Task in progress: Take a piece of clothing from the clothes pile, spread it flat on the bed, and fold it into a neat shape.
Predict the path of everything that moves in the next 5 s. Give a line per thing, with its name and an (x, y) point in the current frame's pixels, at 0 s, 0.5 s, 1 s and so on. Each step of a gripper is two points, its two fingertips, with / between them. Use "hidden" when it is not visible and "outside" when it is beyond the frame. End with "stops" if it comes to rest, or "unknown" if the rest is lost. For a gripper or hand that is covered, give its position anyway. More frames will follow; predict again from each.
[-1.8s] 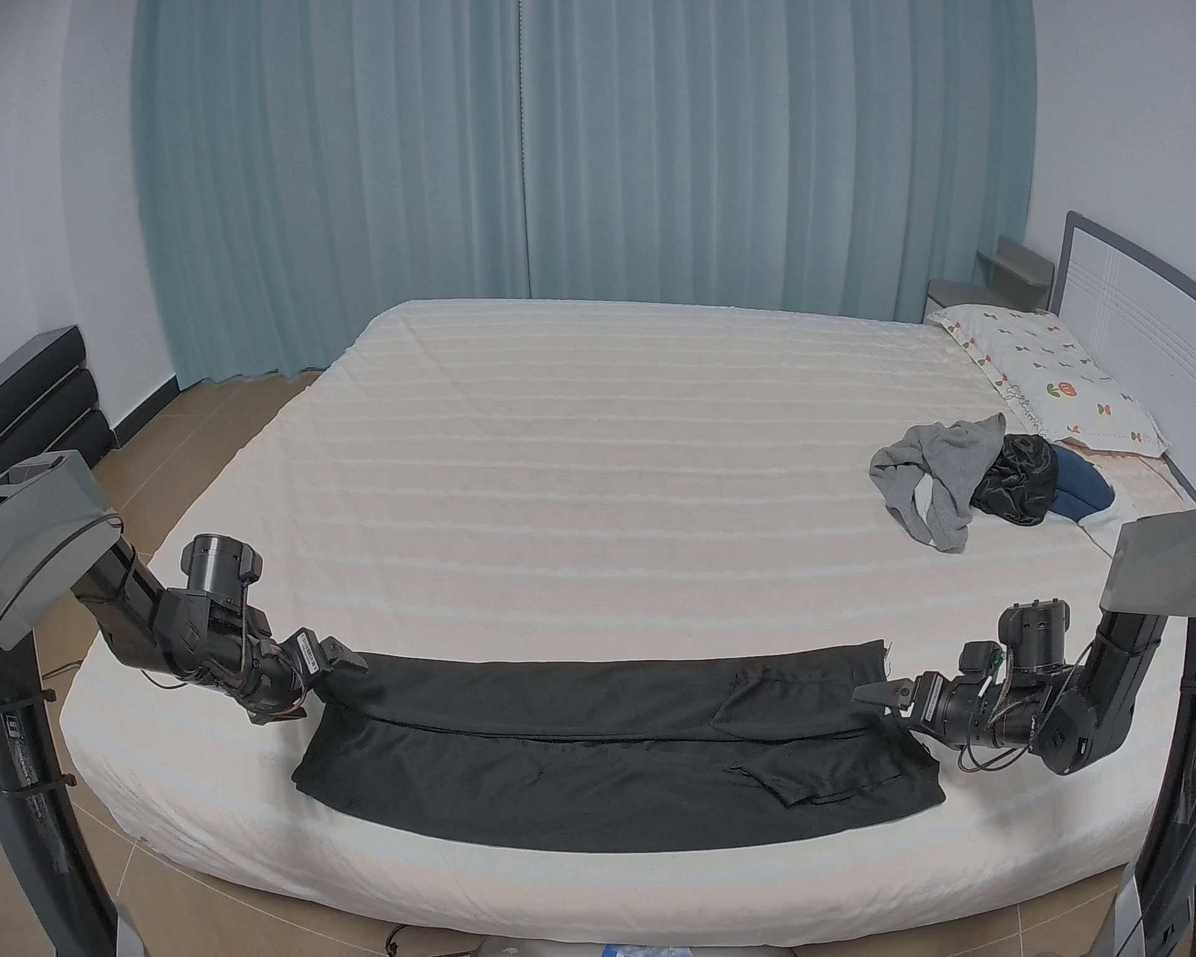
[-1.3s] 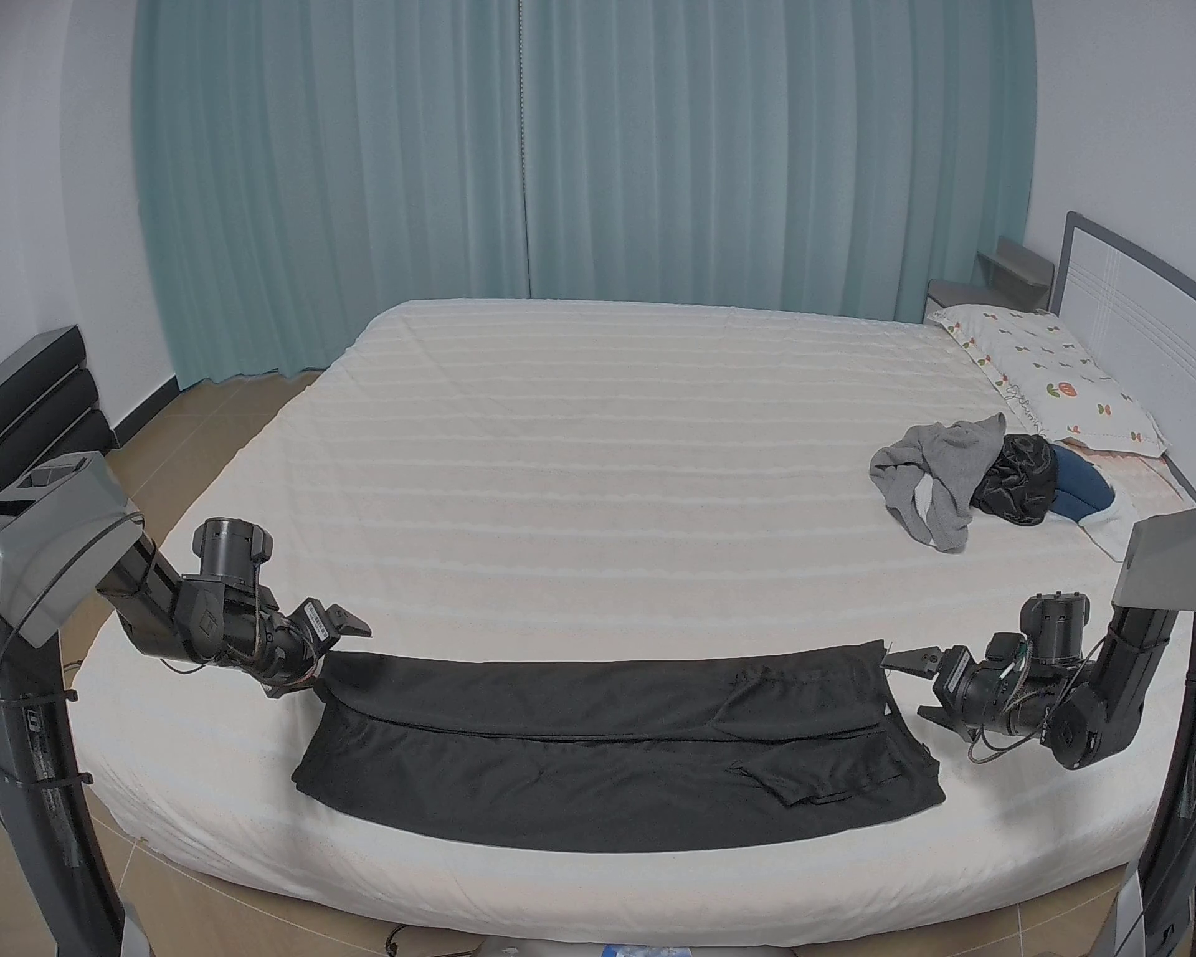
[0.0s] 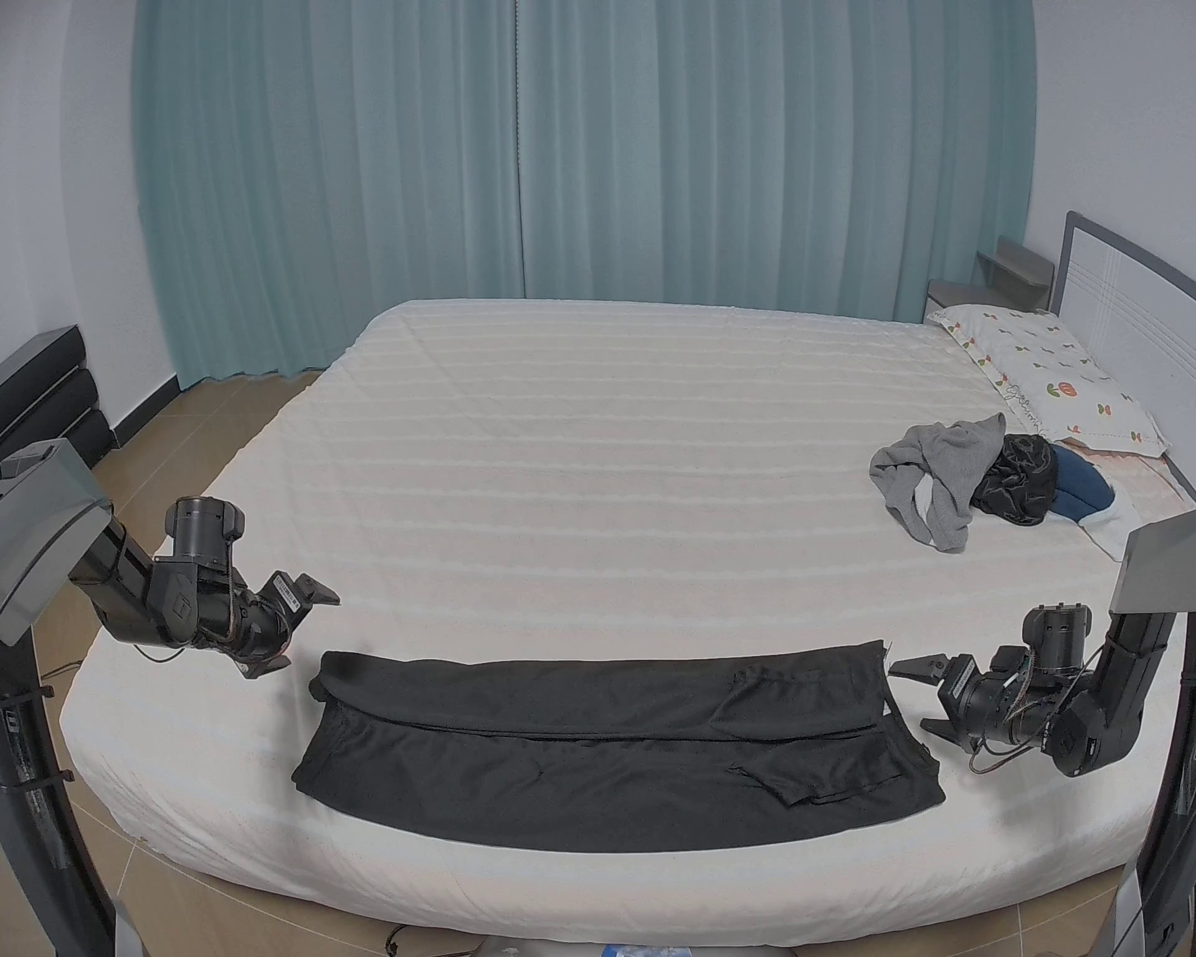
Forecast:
black trousers: (626, 746) (626, 746) (626, 746) (625, 735) (624, 715) (624, 705) (624, 705) (624, 705) (619, 704) stops
robot's left gripper: (290, 660)/(338, 603) (336, 660)/(385, 602) (339, 709)/(398, 670) (329, 691)/(389, 649) (327, 663)/(383, 619) (327, 664)/(389, 640) (334, 686)/(397, 672) (365, 688)/(373, 686) (353, 669)/(359, 668) (333, 649)/(338, 647) (328, 647)/(333, 646)

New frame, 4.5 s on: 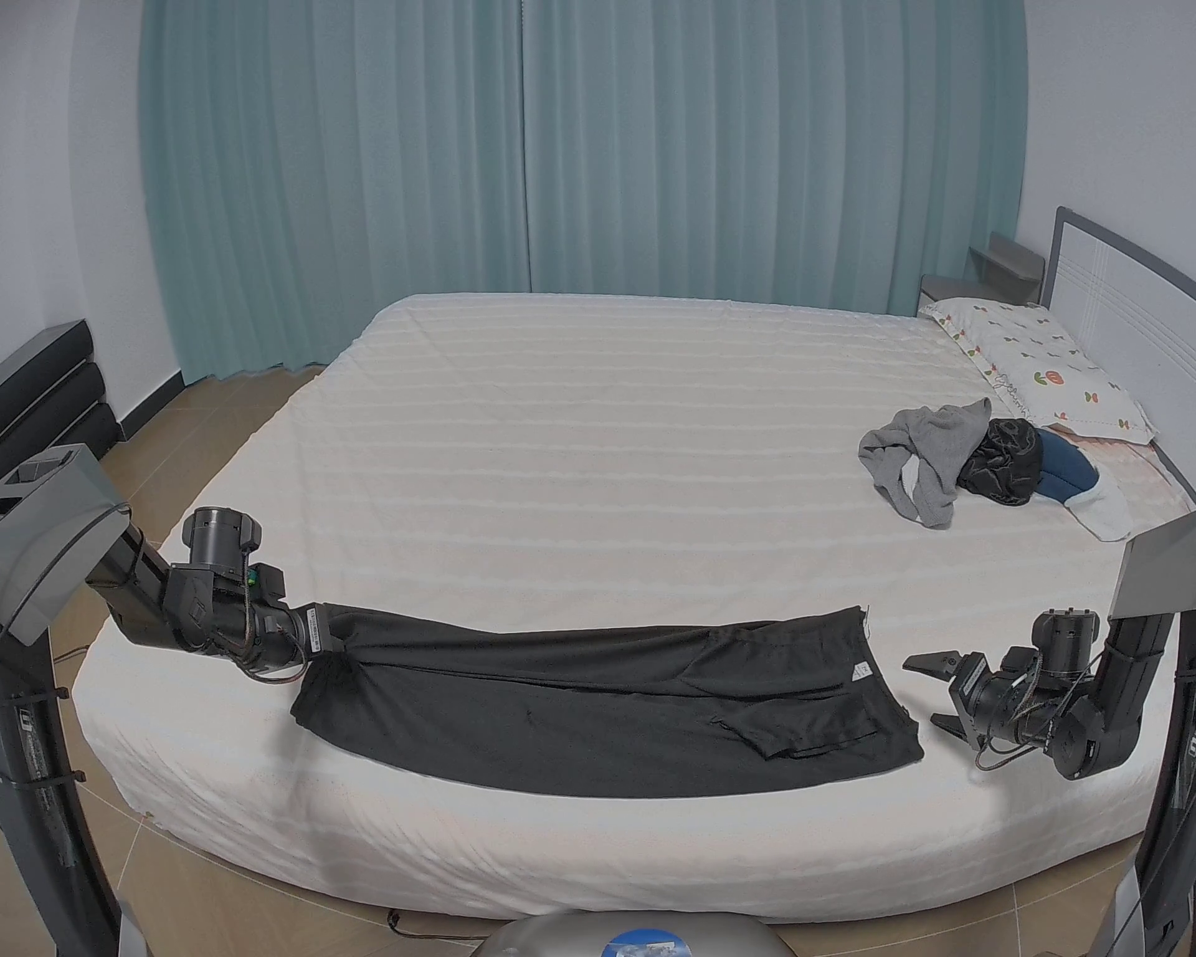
black trousers: (613, 703) (612, 704) (611, 705) (611, 705) (611, 703) (611, 684) (613, 673) stops
robot's left gripper: (333, 649)/(338, 647) (328, 647)/(333, 646) (324, 672)/(388, 656) (354, 673)/(361, 672) (346, 657)/(351, 656) (347, 650)/(352, 648) (353, 643)/(359, 641) (362, 645)/(367, 643) (337, 653)/(402, 631) (362, 641)/(369, 639) (364, 631)/(369, 629)

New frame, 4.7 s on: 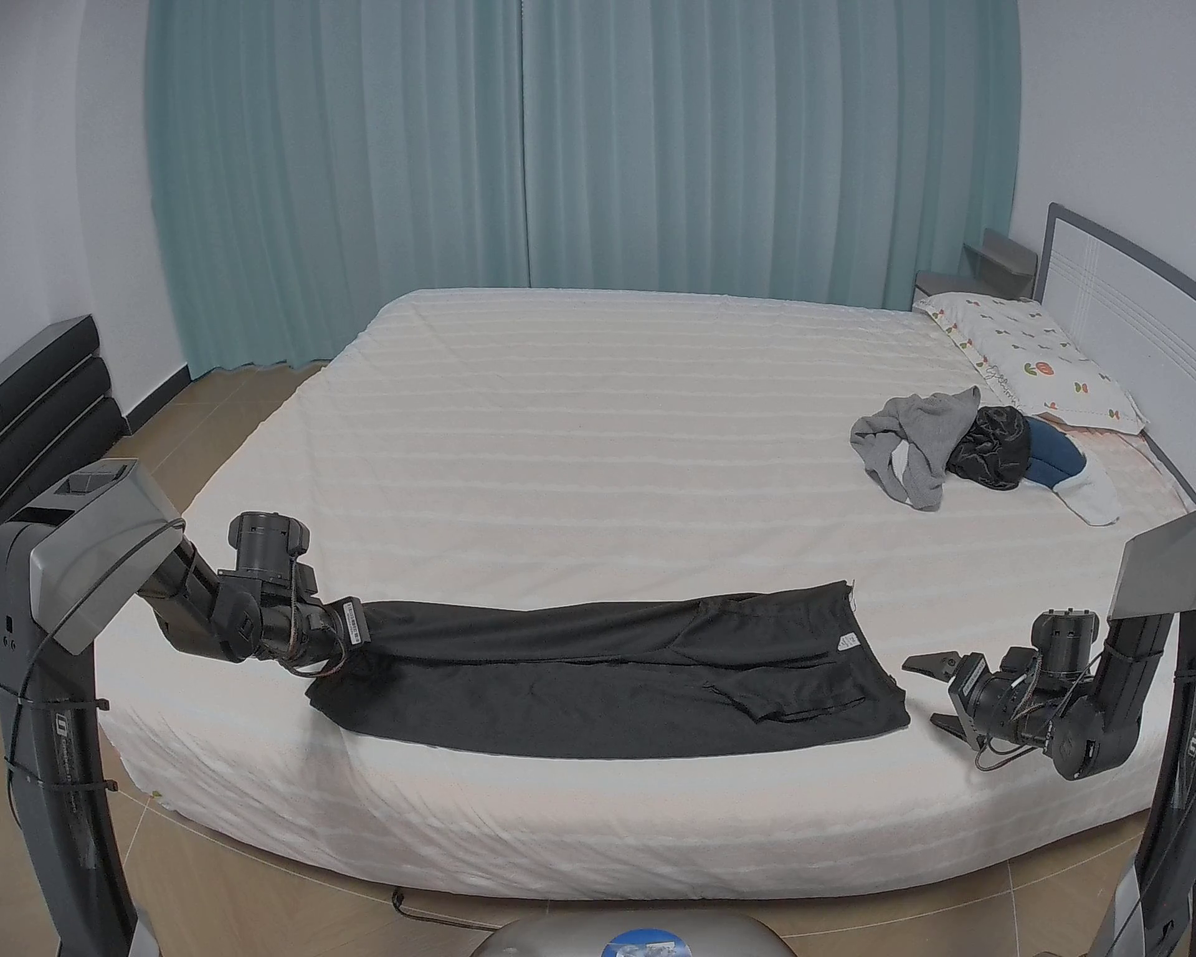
black trousers: (613, 673) (614, 672) (615, 672) (617, 671) (605, 673) (593, 674) (563, 675) (514, 676) (487, 682) stops
robot's left gripper: (359, 639)/(364, 637) (371, 621)/(376, 619) (377, 619)/(382, 617) (381, 619)/(386, 616) (393, 620)/(398, 618) (413, 617)/(419, 614) (465, 616)/(471, 613) (533, 610)/(540, 608) (562, 626)/(588, 620) (513, 620)/(599, 585) (437, 651)/(499, 590)

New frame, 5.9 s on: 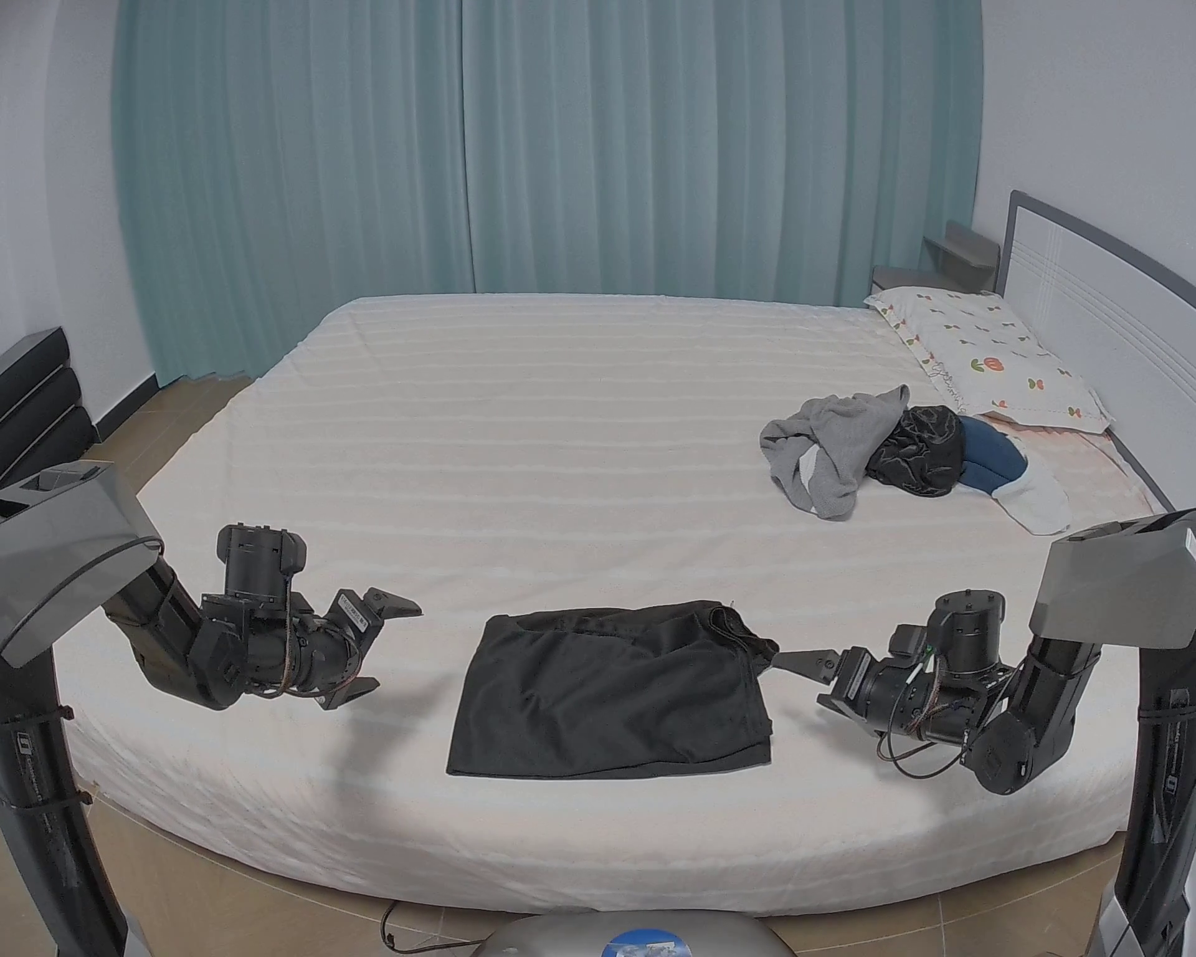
black trousers: (615, 692) (637, 702) (637, 703) (638, 703) (644, 704) (648, 711) (649, 722) stops
robot's left gripper: (378, 681)/(419, 613) (379, 704)/(421, 637) (380, 701)/(422, 633) (379, 700)/(420, 632) (379, 701)/(420, 633) (379, 701)/(420, 633) (380, 704)/(422, 637) (381, 704)/(423, 638) (390, 693)/(439, 631) (455, 661)/(514, 610) (499, 664)/(546, 628)
robot's right gripper: (782, 649)/(824, 688) (761, 674)/(808, 704) (741, 694)/(786, 718) (786, 717)/(789, 719) (804, 733)/(807, 734) (789, 707)/(838, 725) (779, 636)/(823, 670) (753, 614)/(799, 649) (776, 633)/(779, 635) (791, 608)/(794, 610) (790, 612)/(792, 614)

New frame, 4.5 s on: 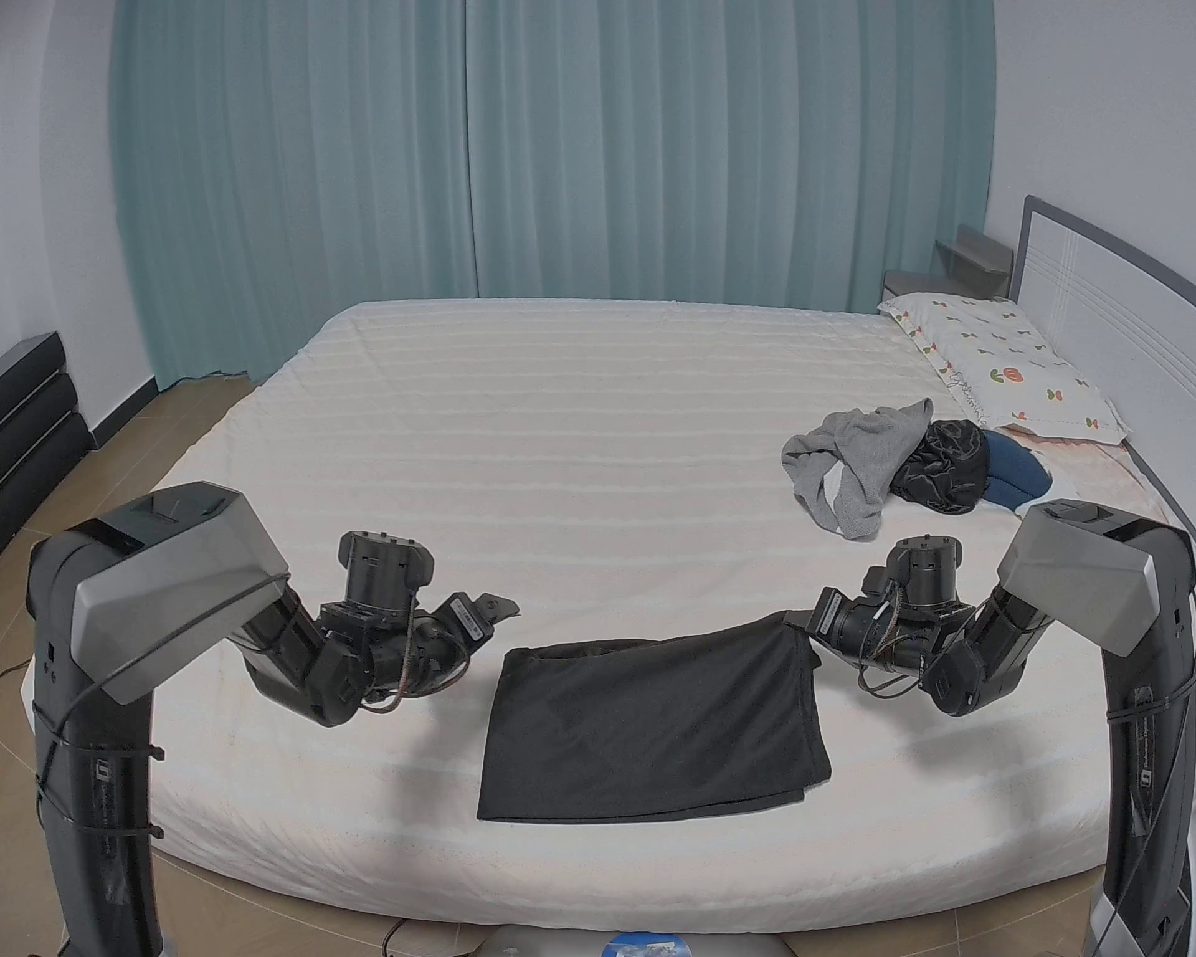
black trousers: (654, 725) (654, 725) (654, 725) (652, 723) (652, 725) (652, 725) (651, 720) (648, 699) stops
robot's left gripper: (455, 661)/(514, 610) (499, 664)/(546, 628) (501, 649)/(505, 646) (487, 645)/(491, 642) (489, 647)/(493, 643) (449, 673)/(505, 620) (418, 723)/(470, 663) (410, 719)/(461, 658) stops
robot's right gripper: (791, 608)/(794, 610) (790, 612)/(792, 614) (790, 609)/(792, 611) (791, 610)/(794, 612) (776, 608)/(797, 623) (774, 633)/(821, 668) (785, 707)/(834, 738) (777, 696)/(826, 728) (793, 727)/(796, 729) (803, 728)/(806, 730) (812, 730)/(815, 731)

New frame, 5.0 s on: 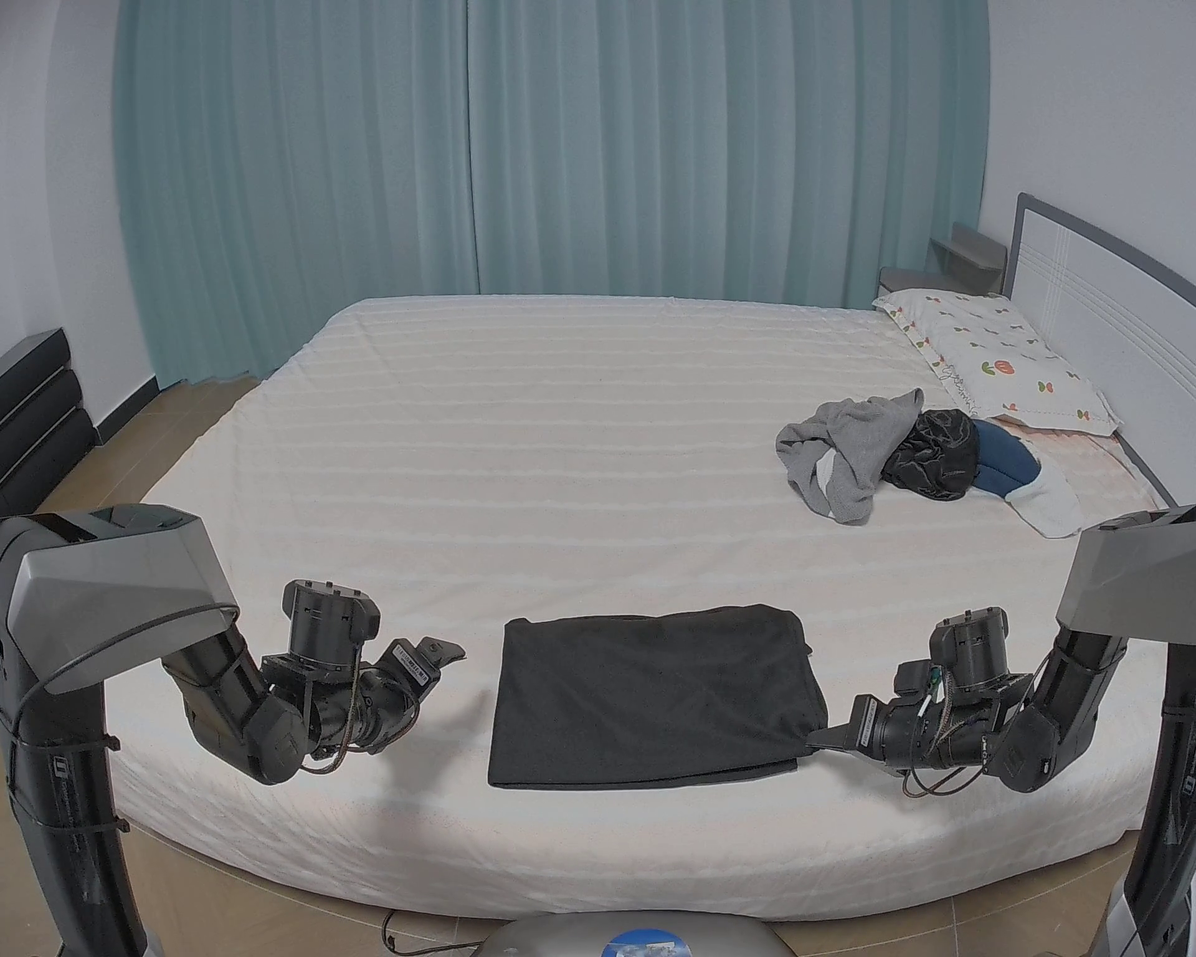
black trousers: (656, 699) (656, 699) (656, 699) (656, 699) (657, 699) (658, 699) (658, 698) (643, 707) (618, 724) (613, 732) (613, 733)
robot's left gripper: (409, 716)/(460, 654) (410, 715)/(460, 653) (408, 716)/(459, 655) (408, 715)/(458, 653) (408, 715)/(458, 653) (408, 714)/(459, 653) (411, 709)/(460, 645) (412, 706)/(460, 641) (413, 704)/(463, 641) (432, 701)/(492, 654) (442, 711)/(507, 680)
robot's right gripper: (812, 730)/(815, 731) (787, 683)/(838, 711) (776, 605)/(820, 644) (778, 601)/(801, 625) (796, 607)/(798, 609) (791, 599)/(809, 618) (807, 576)/(842, 624) (819, 577)/(850, 627) (815, 579)/(845, 630) (809, 585)/(840, 636) (806, 588)/(837, 639)

